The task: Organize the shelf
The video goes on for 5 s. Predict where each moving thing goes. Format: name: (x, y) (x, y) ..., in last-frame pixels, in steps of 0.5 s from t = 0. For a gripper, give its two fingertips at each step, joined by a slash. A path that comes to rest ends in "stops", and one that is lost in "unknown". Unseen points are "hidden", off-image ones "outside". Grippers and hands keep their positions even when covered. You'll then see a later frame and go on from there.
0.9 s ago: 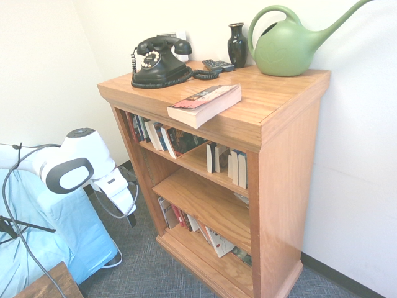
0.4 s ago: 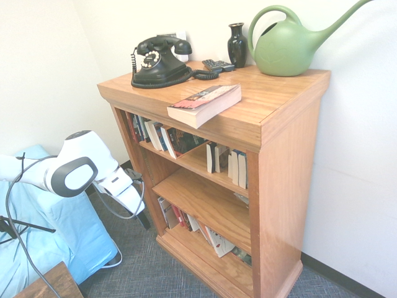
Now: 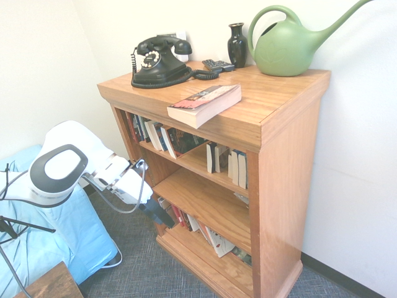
thick paperback book with red lettering: (205, 104) (205, 104) (205, 104) (205, 104) (205, 104) (205, 104) (205, 104) (201, 100) (184, 118) (164, 140) (144, 163)
gripper: (170, 222)/(161, 220) (172, 153)/(169, 173) (164, 106)/(168, 138) (170, 97)/(176, 127) (191, 91)/(196, 120) (194, 91)/(199, 119) (197, 98)/(199, 112) (195, 102)/(196, 107) (169, 100)/(170, 105) (137, 146)/(137, 148) (138, 166)/(136, 166)

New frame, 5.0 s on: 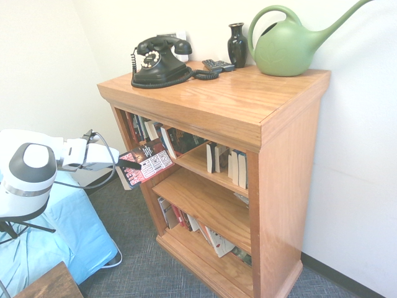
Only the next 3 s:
thick paperback book with red lettering: (144, 163) (159, 159) (171, 155) (177, 151) (184, 146) (187, 145) (188, 146)
gripper: (138, 166)/(136, 166) (154, 161)/(153, 161) (168, 158)/(166, 158) (173, 150)/(171, 149) (178, 147)/(176, 147) (181, 147)/(179, 146) (185, 149)/(178, 148)

